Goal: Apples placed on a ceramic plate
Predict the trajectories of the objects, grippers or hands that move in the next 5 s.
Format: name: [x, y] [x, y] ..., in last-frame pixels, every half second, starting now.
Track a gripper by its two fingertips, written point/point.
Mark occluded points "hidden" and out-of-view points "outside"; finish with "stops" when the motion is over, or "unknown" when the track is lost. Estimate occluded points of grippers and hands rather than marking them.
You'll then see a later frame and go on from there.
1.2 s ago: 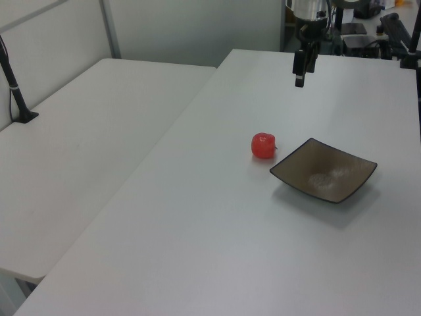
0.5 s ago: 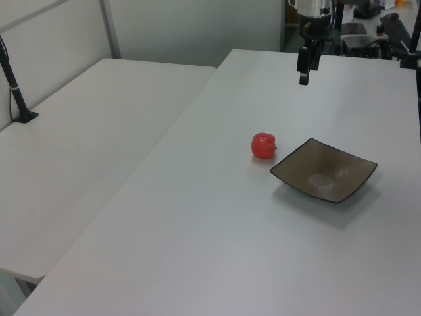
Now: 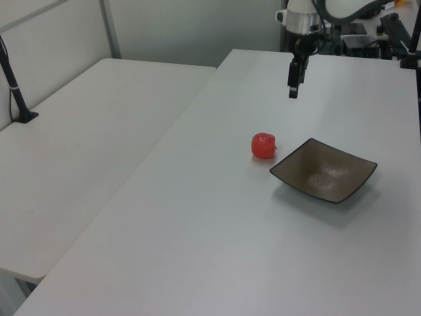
red apple: [263, 145] [263, 145] [263, 145] [263, 144] [262, 140] [260, 127] [286, 120] [318, 153] [329, 164] [323, 162] [320, 165]
gripper: [300, 83]/[293, 97] [286, 97]/[283, 113] [272, 119]/[269, 135] [270, 128]/[267, 144] [264, 133]/[259, 146] [261, 118]/[257, 131] [287, 110]/[285, 123] [304, 131]/[305, 148] [305, 128]/[306, 149] [313, 117]/[312, 137] [306, 79]/[294, 92]

